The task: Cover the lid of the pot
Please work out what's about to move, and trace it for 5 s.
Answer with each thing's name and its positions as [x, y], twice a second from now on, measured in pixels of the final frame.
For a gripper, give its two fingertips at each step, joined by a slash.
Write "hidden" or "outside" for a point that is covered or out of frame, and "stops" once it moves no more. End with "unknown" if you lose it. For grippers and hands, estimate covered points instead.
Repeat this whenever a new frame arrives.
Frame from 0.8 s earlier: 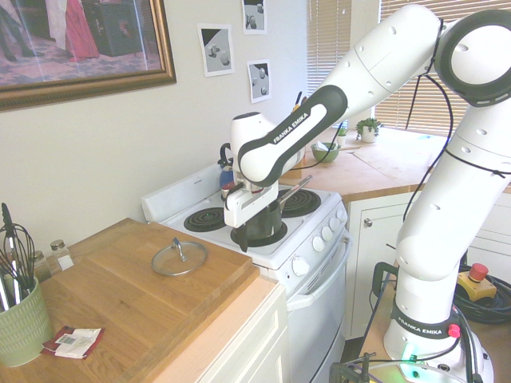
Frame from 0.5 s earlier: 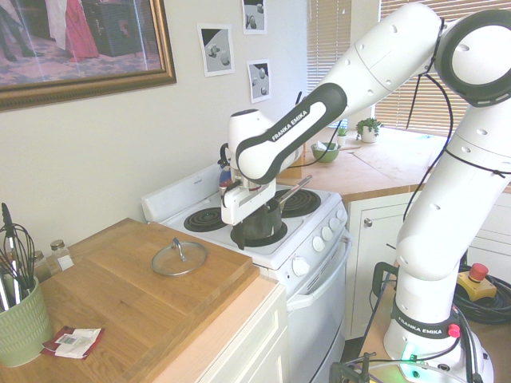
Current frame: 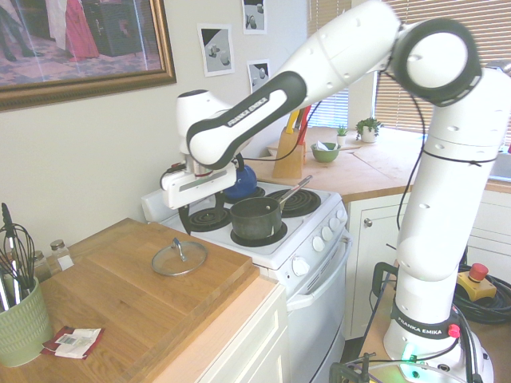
glass pot lid: [180, 258] [180, 258] [180, 258] [180, 258] [180, 257] [180, 257] [178, 254] [176, 223] [208, 204] [232, 202] [245, 200]
robot gripper: [189, 235]/[220, 219] [163, 240]/[198, 228] [164, 248]/[197, 237] [166, 253]/[195, 243] [170, 251]/[189, 244] [173, 250]/[183, 246] [174, 247]/[179, 245] [170, 214]/[176, 212] [203, 194]/[208, 192] [227, 191]/[232, 191] [240, 191]/[244, 190]

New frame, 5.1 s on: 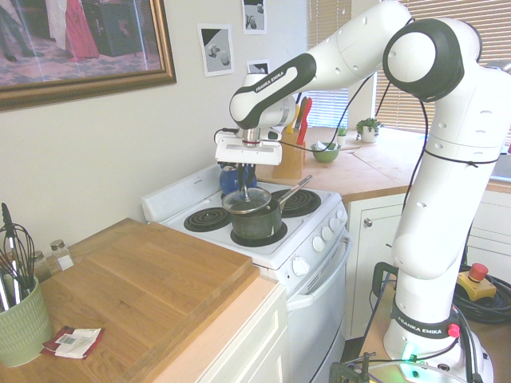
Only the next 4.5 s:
robot gripper: [241, 191]/[246, 190] [244, 192]/[249, 192] [245, 192]/[251, 192] [247, 192]/[253, 192] [250, 195]/[255, 194] [247, 193]/[253, 192] [246, 191]/[252, 190] [248, 195]/[255, 195] stops

